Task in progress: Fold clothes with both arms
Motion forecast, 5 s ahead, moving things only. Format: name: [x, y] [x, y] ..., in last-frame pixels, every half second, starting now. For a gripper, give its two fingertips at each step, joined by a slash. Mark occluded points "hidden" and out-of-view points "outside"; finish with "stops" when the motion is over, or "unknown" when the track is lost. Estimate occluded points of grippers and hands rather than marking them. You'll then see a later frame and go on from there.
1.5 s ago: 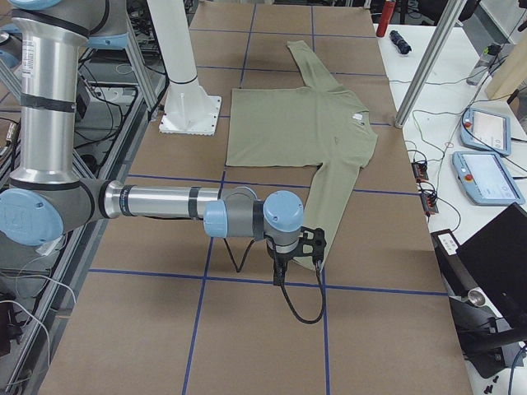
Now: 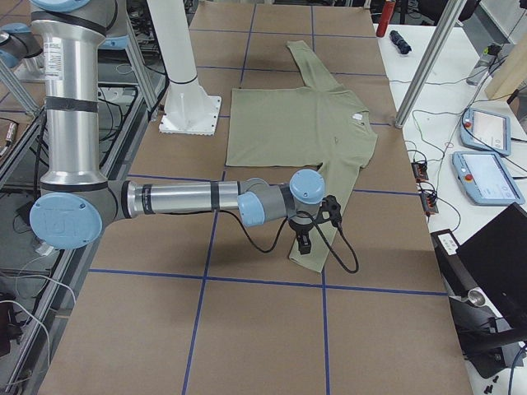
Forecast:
robot's right gripper: [296, 223]/[302, 249] [306, 243]/[315, 267] [307, 246]/[317, 269] [302, 250]/[311, 273] [301, 251]/[310, 274] [303, 252]/[310, 271] [306, 259]/[308, 264] [305, 254]/[310, 267] [302, 250]/[310, 273] [300, 254]/[308, 277] [303, 258]/[308, 271]

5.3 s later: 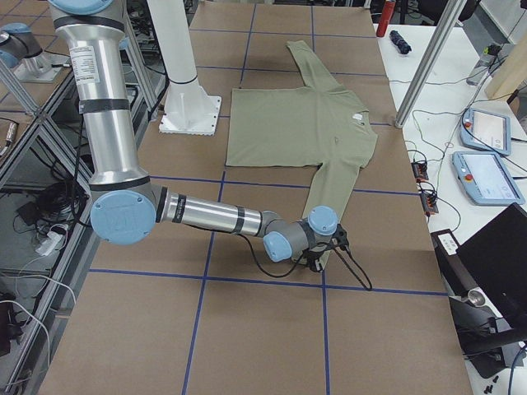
olive green long-sleeve shirt: [304, 137] [304, 135] [303, 131] [302, 126] [301, 122] stops
robot's left gripper: outside/[312, 6] outside/[312, 6] outside/[312, 6] outside/[312, 6] outside/[311, 7] [318, 1]/[313, 9] [319, 1]/[313, 9] [319, 2]/[314, 9] [319, 7]/[317, 14] [309, 26]/[310, 32] [299, 36]/[301, 42]
robot's right gripper: [306, 257]/[309, 264] [314, 242]/[314, 243] [326, 205]/[326, 206] [336, 133]/[336, 133] [329, 76]/[329, 77] [310, 69]/[310, 69] [306, 74]/[306, 75] [300, 64]/[303, 76] [303, 67]/[305, 82] [311, 84]/[311, 98] [315, 110]/[317, 124]

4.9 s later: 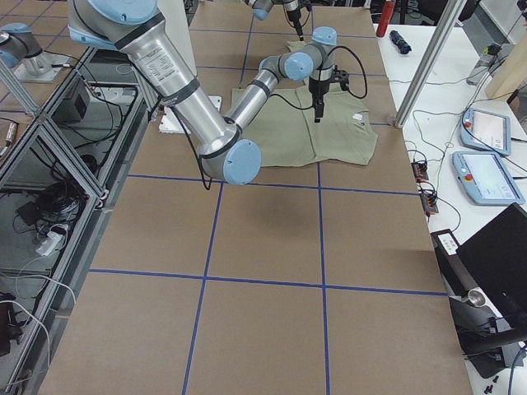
robot's left gripper: [299, 36]/[302, 42] [298, 37]/[300, 44] [296, 39]/[298, 47] [295, 40]/[297, 47] [295, 40]/[297, 47] [295, 42]/[297, 47] [296, 44]/[297, 46] [296, 45]/[297, 45] [303, 46]/[304, 47] [319, 53]/[319, 53] [320, 67]/[321, 68]
robot's right gripper: [314, 107]/[317, 121] [314, 122]/[318, 137] [314, 123]/[317, 139] [314, 122]/[317, 137] [313, 121]/[317, 137] [313, 121]/[317, 137] [313, 120]/[317, 136] [314, 120]/[318, 136] [311, 127]/[315, 143] [305, 137]/[307, 153] [303, 145]/[304, 162]

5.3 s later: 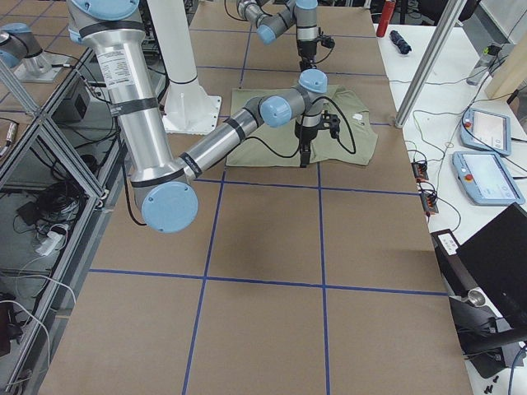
robot's left gripper: [308, 87]/[309, 87] [302, 112]/[303, 112] [297, 120]/[298, 121] [289, 133]/[293, 135] [289, 129]/[295, 134] [288, 105]/[291, 111] [280, 74]/[279, 80] [273, 60]/[272, 66] stops
robot's right gripper: [301, 149]/[303, 167] [301, 150]/[302, 169] [301, 151]/[302, 169] [301, 151]/[302, 169] [301, 150]/[302, 168] [294, 146]/[295, 164] [271, 147]/[269, 164] [244, 148]/[241, 165] [234, 151]/[231, 167] [233, 155]/[230, 170] [232, 156]/[230, 169]

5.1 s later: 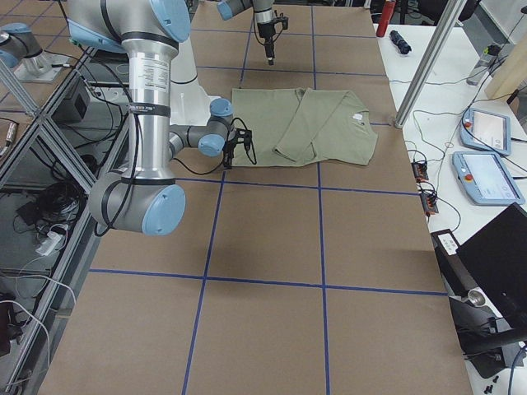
robot's left gripper: [273, 59]/[272, 65] [273, 60]/[271, 66] [268, 63]/[267, 69] [245, 75]/[246, 83] [238, 82]/[240, 91] [235, 85]/[237, 94] [235, 89]/[236, 97] [235, 91]/[236, 96] [235, 90]/[236, 94] [235, 87]/[235, 87] [229, 76]/[229, 76]
robot's right gripper: [232, 156]/[230, 169] [231, 162]/[231, 163] [230, 155]/[230, 156] [232, 150]/[232, 151] [234, 148]/[234, 149] [235, 147]/[235, 148] [236, 147]/[236, 148] [237, 147]/[237, 148] [237, 148]/[237, 148] [237, 146]/[237, 147] [225, 139]/[225, 140]

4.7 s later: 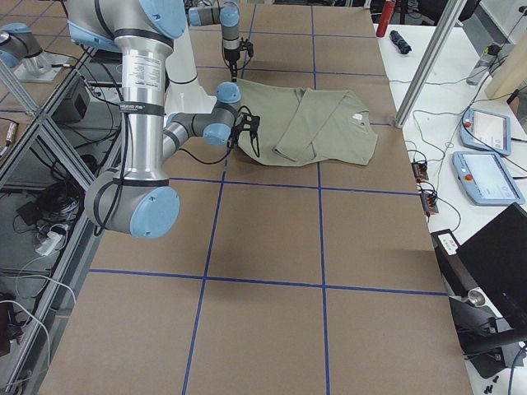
olive green long-sleeve shirt: [301, 124] [291, 122] [288, 121] [288, 122] [288, 123] [295, 121] [303, 119] [305, 122] [306, 124] stops
robot's left gripper: [234, 82]/[234, 82] [224, 75]/[224, 75] [213, 66]/[212, 67] [222, 64]/[222, 65] [250, 54]/[250, 54] [276, 57]/[276, 58] [303, 57]/[303, 57] [320, 69]/[320, 70] [326, 80]/[326, 81] [328, 84]/[328, 84] [328, 82]/[329, 86]
robot's right gripper: [236, 145]/[235, 146] [217, 135]/[217, 135] [202, 124]/[202, 125] [216, 124]/[216, 124] [245, 123]/[245, 123] [281, 126]/[280, 127] [315, 129]/[315, 129] [331, 140]/[331, 140] [337, 142]/[337, 143] [341, 144]/[341, 145] [343, 142]/[340, 149]

